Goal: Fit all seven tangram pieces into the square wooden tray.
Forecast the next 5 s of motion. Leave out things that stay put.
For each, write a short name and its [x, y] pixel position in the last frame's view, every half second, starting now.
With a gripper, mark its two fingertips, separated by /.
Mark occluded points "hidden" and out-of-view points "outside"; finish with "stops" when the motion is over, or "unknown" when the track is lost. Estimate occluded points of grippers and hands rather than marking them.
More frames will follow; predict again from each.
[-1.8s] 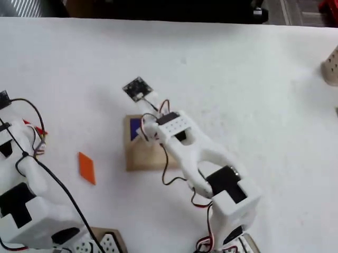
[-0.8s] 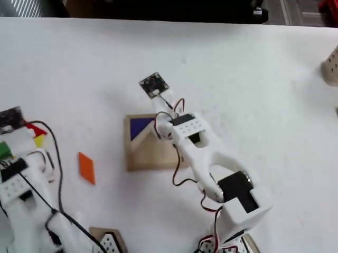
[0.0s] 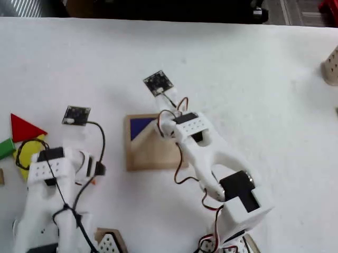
orange parallelogram: [87, 168] hidden hidden [76, 161] [74, 161] hidden hidden hidden [73, 160] stops
left gripper: [74, 168]/[105, 170] [73, 163]/[96, 166] [71, 158]/[88, 162] [71, 154]/[87, 156] [70, 157]/[89, 158] [69, 155]/[95, 155] [69, 152]/[102, 153] [68, 150]/[106, 151] [64, 149]/[98, 150] [64, 150]/[94, 152] [64, 150]/[89, 155]
right gripper: [168, 126]/[172, 124] [177, 122]/[181, 120] [186, 118]/[191, 116] [206, 118]/[210, 117] [214, 122]/[219, 121] [235, 140]/[239, 140] [256, 158]/[260, 158] [273, 173]/[277, 173] stops

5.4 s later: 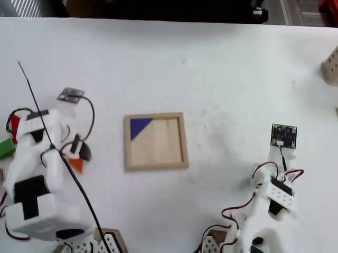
orange parallelogram: [74, 160] [76, 161] [77, 161] [75, 154] [105, 136] [151, 134] [157, 138] stops
left gripper: [64, 151]/[89, 160] [65, 153]/[89, 163] [67, 153]/[86, 163] [64, 150]/[84, 153] [95, 133]/[115, 138] [143, 127]/[160, 137] [147, 131]/[167, 144] [130, 123]/[151, 132] [116, 122]/[138, 130] [103, 121]/[127, 127] [89, 121]/[116, 123]
right gripper: [273, 173]/[277, 173] [273, 173]/[277, 173] [273, 173]/[277, 173] [273, 173]/[277, 173] [273, 173]/[277, 173] [273, 173]/[277, 173] [273, 173]/[277, 173] [273, 173]/[277, 173] [273, 173]/[277, 173] [236, 163]/[240, 163] [199, 154]/[202, 152]

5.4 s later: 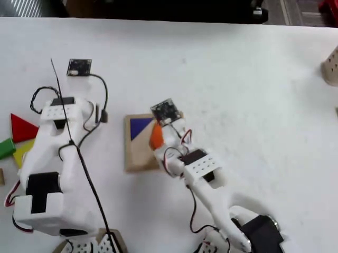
orange parallelogram: [157, 138] [157, 138] [156, 137] [156, 134] [156, 134] [160, 137] [160, 136] [160, 133] [157, 131] [156, 130] [155, 129]
right gripper: [169, 146]/[173, 144] [164, 146]/[168, 144] [162, 143]/[166, 141] [171, 136]/[175, 134] [163, 139]/[166, 137] [172, 140]/[176, 138] [168, 144]/[172, 142] [159, 138]/[163, 136] [158, 136]/[162, 133] stops

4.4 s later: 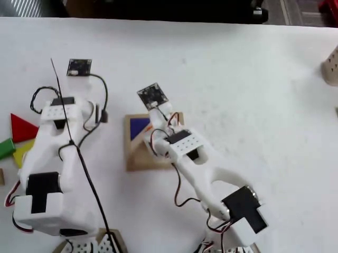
orange parallelogram: [156, 130] [155, 129] [154, 129] [156, 126] [158, 123] stops
left gripper: [78, 120]/[107, 121] [78, 120]/[107, 121] [78, 120]/[107, 121] [78, 120]/[107, 121] [78, 120]/[107, 121] [75, 122]/[104, 122] [61, 133]/[91, 130] [50, 142]/[80, 135] [47, 142]/[81, 133] [43, 141]/[83, 130] [42, 141]/[83, 129]
right gripper: [157, 134]/[161, 132] [157, 134]/[161, 132] [157, 134]/[161, 132] [160, 133]/[164, 131] [161, 130]/[165, 128] [169, 128]/[173, 126] [173, 127]/[177, 125] [177, 126]/[181, 125] [177, 126]/[181, 125] [177, 126]/[181, 125] [182, 125]/[186, 123]

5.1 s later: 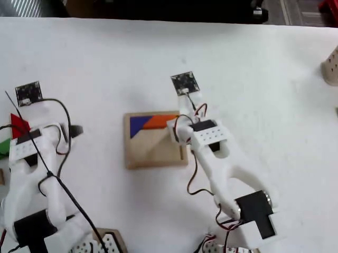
green square: [4, 149] hidden hidden [4, 149] [4, 149] [6, 149] [14, 148] [19, 147] stops
left gripper: [42, 141]/[83, 129] [31, 141]/[72, 128] [6, 148]/[43, 126] outside outside outside [0, 169]/[8, 151] [0, 171]/[11, 155] [0, 175]/[5, 161] outside [0, 169]/[7, 152]

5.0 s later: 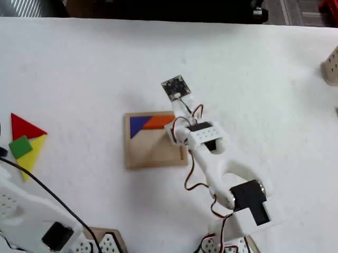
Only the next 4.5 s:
blue triangle: hidden hidden hidden hidden hidden hidden hidden hidden [2, 151] [27, 138]
left gripper: [0, 169]/[7, 152] [0, 171]/[8, 156] [0, 173]/[7, 159] [0, 173]/[5, 160] outside outside outside outside [0, 153]/[15, 142] [22, 142]/[38, 136]

